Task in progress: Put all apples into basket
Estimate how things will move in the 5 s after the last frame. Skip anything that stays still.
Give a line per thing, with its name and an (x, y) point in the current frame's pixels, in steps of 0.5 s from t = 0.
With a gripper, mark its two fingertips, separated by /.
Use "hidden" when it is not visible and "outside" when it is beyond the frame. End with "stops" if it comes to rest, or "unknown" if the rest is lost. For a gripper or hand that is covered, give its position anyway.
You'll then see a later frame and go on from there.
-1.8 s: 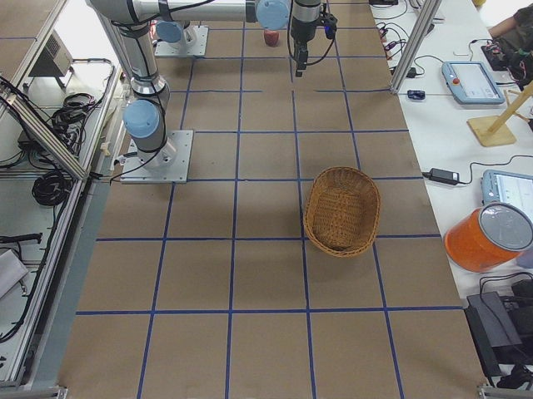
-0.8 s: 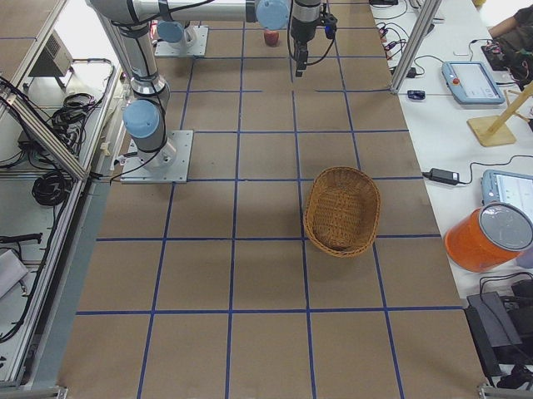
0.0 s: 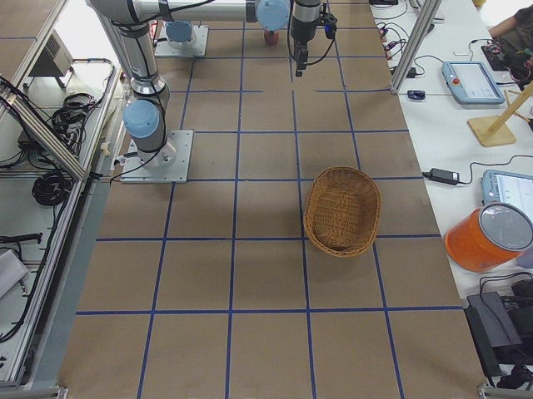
red-yellow apple: (272, 37) (272, 35) (272, 32) (273, 30) (276, 31) (280, 50) (284, 68) (287, 78) (288, 83) stops
robot's left gripper: (271, 25)/(271, 35) (270, 30)/(270, 40) (271, 25)/(271, 35) (270, 24)/(271, 34) (274, 24)/(275, 32) (286, 34)/(290, 42) (283, 64)/(289, 73) (284, 73)/(293, 82) (293, 44)/(302, 53) (297, 6)/(301, 17) outside/(285, 1)
robot's right gripper: (296, 60)/(298, 76) (296, 59)/(298, 76) (296, 59)/(298, 76) (296, 59)/(298, 76) (296, 59)/(298, 76) (296, 59)/(298, 76) (296, 60)/(298, 76) (295, 57)/(297, 74) (295, 63)/(297, 79) (304, 61)/(307, 76) (295, 72)/(298, 85)

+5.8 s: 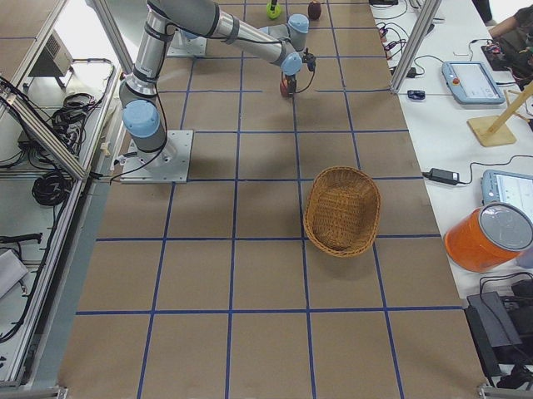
red-yellow apple: (289, 87) (309, 110) (330, 132) (340, 169) (340, 200) (339, 207) (337, 215) stops
green apple: (273, 11) (277, 11) (281, 11) (287, 24) (291, 38) hidden hidden hidden (294, 85) stops
robot's left gripper: outside/(272, 8) (273, 5)/(272, 13) (277, 3)/(276, 10) (286, 15)/(287, 23) (286, 52)/(290, 59) (280, 72)/(285, 80) (291, 57)/(298, 66) (306, 18)/(314, 25) outside/(319, 5) outside/(320, 2) (316, 2)/(316, 11)
robot's right gripper: (286, 84)/(289, 97) (297, 85)/(298, 96) (328, 115)/(332, 129) (340, 169)/(347, 184) (335, 203)/(342, 221) (339, 196)/(347, 217) (345, 155)/(354, 175) (328, 99)/(334, 116) (307, 73)/(309, 89) (296, 75)/(296, 91) (294, 76)/(294, 93)

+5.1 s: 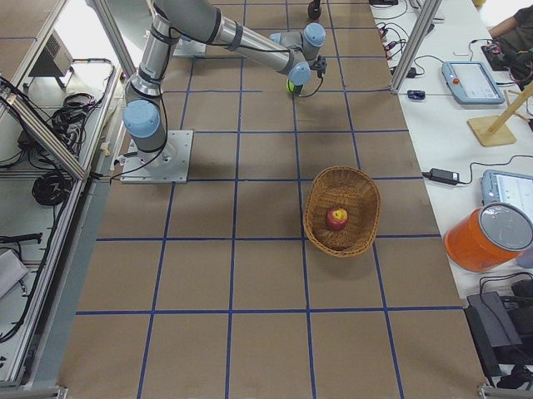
green apple: (294, 85) (297, 83) (301, 84) (316, 122) (330, 161) (338, 182) (341, 192) (342, 198) stops
dark red apple: (314, 11) (314, 8) (314, 8) (306, 34) (298, 60) hidden hidden hidden (290, 84) stops
robot's left gripper: (315, 3)/(315, 12) (311, 5)/(311, 14) (311, 4)/(311, 11) (303, 19)/(306, 25) (296, 57)/(302, 65) (282, 76)/(287, 85) (287, 71)/(293, 82) (285, 47)/(292, 57) (272, 4)/(275, 15) outside outside
robot's right gripper: (294, 77)/(294, 93) (296, 78)/(295, 94) (303, 75)/(302, 89) (322, 95)/(323, 109) (335, 151)/(342, 165) (338, 182)/(348, 196) (340, 167)/(354, 185) (325, 115)/(332, 134) (312, 78)/(315, 95) (298, 65)/(297, 81) (291, 78)/(290, 91)

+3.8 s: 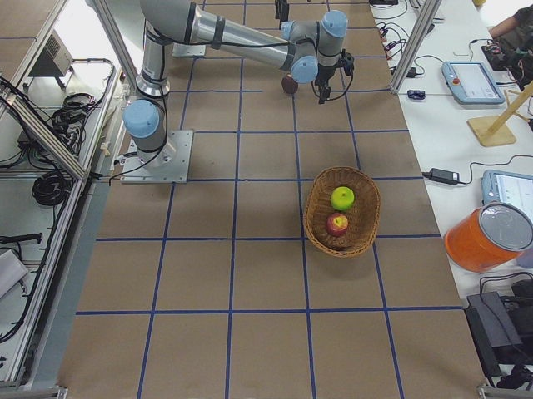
dark red apple: (290, 84) (290, 84) (290, 84) (294, 84) (302, 86) (314, 112) (327, 140) (341, 169) (344, 179) (340, 183) (334, 185)
robot's left gripper: (277, 18)/(281, 28) outside outside outside stops
robot's right gripper: (317, 85)/(320, 103) (302, 66)/(302, 82) (292, 74)/(291, 88) (291, 81)/(290, 93) (302, 79)/(303, 90) (331, 118)/(338, 131) (339, 162)/(349, 176) (342, 165)/(350, 180) (343, 167)/(352, 184) (352, 153)/(364, 172) (343, 85)/(353, 102)

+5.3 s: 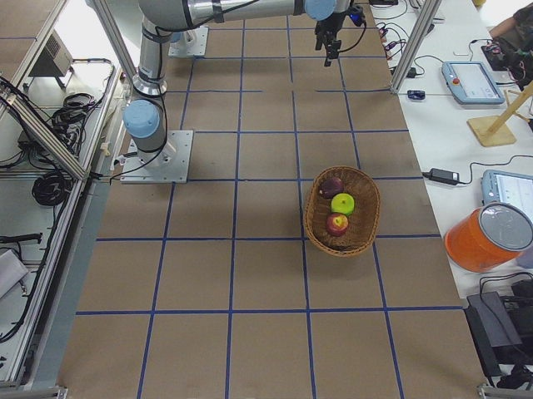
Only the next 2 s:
robot's right gripper: (319, 52)/(327, 67) (291, 52)/(298, 68) (298, 60)/(304, 76) (294, 60)/(299, 76) (293, 60)/(298, 77)

